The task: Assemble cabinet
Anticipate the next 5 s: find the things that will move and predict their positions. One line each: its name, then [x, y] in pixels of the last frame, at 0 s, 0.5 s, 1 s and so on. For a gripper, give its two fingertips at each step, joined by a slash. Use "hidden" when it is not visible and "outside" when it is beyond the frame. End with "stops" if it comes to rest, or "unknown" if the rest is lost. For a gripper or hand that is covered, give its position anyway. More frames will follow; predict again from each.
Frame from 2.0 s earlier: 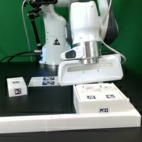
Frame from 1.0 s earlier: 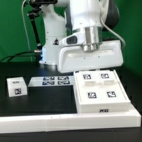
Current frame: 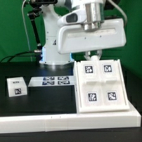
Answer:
white cabinet body with doors: [100, 88] [104, 91] [102, 90] stops
white cabinet top block: [17, 87] [17, 87] [17, 87] [17, 87] [17, 87] [17, 87] [17, 87] [17, 87] [17, 87] [19, 84] [24, 79]
gripper: [94, 65]/[94, 65] [96, 61]/[96, 61] [96, 60]/[97, 60] [85, 64]/[101, 62] [38, 69]/[62, 66] [24, 71]/[49, 67] [12, 75]/[37, 71] outside/[22, 78] [3, 86]/[26, 81] [4, 89]/[26, 84] [8, 88]/[24, 85]

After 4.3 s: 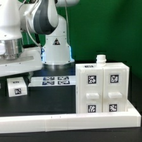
white cabinet top block: [17, 87] [22, 81] [27, 75] [32, 70] [61, 52] [69, 50] [86, 44] [100, 43] [103, 45] [104, 49] [105, 50]
gripper: [3, 88]/[26, 83] [8, 88]/[24, 85] [9, 87]/[25, 83] [24, 70]/[41, 67] [50, 54]/[69, 52] [58, 52]/[77, 49] [74, 45]/[94, 42] [91, 45]/[112, 42] [90, 49]/[111, 46] [91, 52]/[112, 48] [93, 52]/[114, 49]

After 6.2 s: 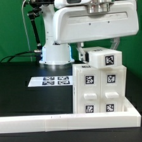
white cabinet body with doors: [99, 90] [99, 90] [99, 90] [100, 90] [101, 90] [103, 89] [103, 89] [103, 89] stops
white cabinet top block: [101, 57] [101, 57] [101, 57] [100, 57] [99, 57] [103, 57] [105, 57] [103, 57] [102, 58] stops
gripper: [88, 60]/[109, 57] [88, 61]/[109, 58] [88, 61]/[109, 58] [88, 61]/[111, 59] [90, 61]/[111, 59] [96, 60]/[110, 60] [101, 59]/[106, 61] [106, 58]/[102, 62] [109, 57]/[102, 63] [110, 46]/[106, 48] [107, 48]/[115, 48]

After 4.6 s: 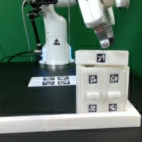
gripper: [111, 45]/[107, 46] [106, 47]/[118, 46] [102, 46]/[124, 41] [97, 44]/[130, 35] [96, 45]/[130, 35] [99, 44]/[125, 38] [101, 48]/[117, 43] [101, 53]/[109, 49] [100, 59]/[107, 54] [99, 58]/[107, 55] [94, 59]/[111, 55]

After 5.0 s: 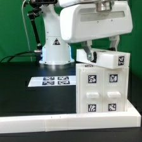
white cabinet body with doors: [102, 89] [102, 89] [103, 89] [102, 88] [100, 87] [103, 87] [105, 88] [106, 89] stops
white cabinet top block: [103, 58] [103, 58] [102, 58] [101, 57] [101, 56] [104, 55] [105, 56] stops
gripper: [94, 59]/[111, 55] [91, 59]/[114, 55] [91, 58]/[114, 56] [92, 57]/[110, 55] [94, 55]/[105, 54] [102, 54]/[103, 55] [106, 54]/[105, 56] [108, 42]/[108, 41] [104, 44]/[117, 42] [101, 45]/[128, 40] [98, 46]/[130, 39]

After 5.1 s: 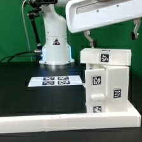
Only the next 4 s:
gripper: [98, 46]/[131, 39] [100, 45]/[128, 40] [102, 47]/[121, 42] [106, 49]/[114, 45] [104, 57]/[111, 51] [104, 56]/[110, 52] [97, 57]/[110, 53] [95, 56]/[115, 53] [95, 56]/[117, 54]

